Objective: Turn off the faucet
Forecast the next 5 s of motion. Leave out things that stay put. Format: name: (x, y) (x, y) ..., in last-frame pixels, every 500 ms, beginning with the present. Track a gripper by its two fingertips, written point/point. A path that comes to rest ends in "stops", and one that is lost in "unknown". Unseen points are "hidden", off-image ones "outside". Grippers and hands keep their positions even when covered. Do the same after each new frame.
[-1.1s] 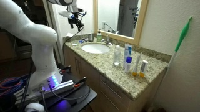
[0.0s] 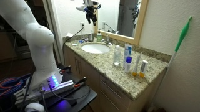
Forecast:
black two-finger gripper: (90, 23)/(95, 26) (93, 29)/(98, 31) (98, 30)/(102, 33) (100, 30)/(104, 32) (102, 30)/(106, 32) (103, 31)/(107, 33) (104, 32)/(108, 35) (105, 33)/(108, 35) (105, 34)/(106, 36) (103, 36)/(105, 37) (101, 37)/(104, 38)

